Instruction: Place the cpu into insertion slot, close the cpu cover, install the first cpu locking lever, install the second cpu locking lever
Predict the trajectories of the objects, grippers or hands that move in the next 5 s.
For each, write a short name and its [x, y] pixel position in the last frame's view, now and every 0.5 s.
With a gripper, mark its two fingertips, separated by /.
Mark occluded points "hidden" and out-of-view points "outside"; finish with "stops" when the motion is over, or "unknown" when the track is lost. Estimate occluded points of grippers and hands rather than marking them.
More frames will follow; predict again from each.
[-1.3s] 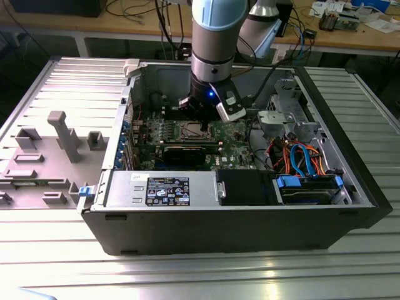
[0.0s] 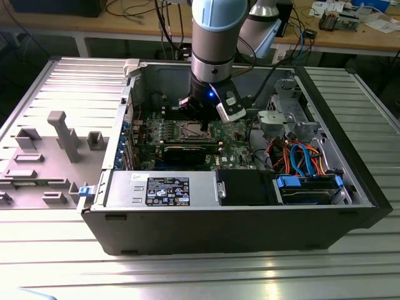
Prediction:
gripper: [204, 128]/[204, 128] [204, 128]/[204, 128] [204, 128]/[204, 128] [202, 128]/[201, 128] [201, 130]/[201, 130] [200, 133]/[200, 133] [195, 134]/[194, 134] [191, 135]/[191, 135] [190, 134]/[190, 134] stops

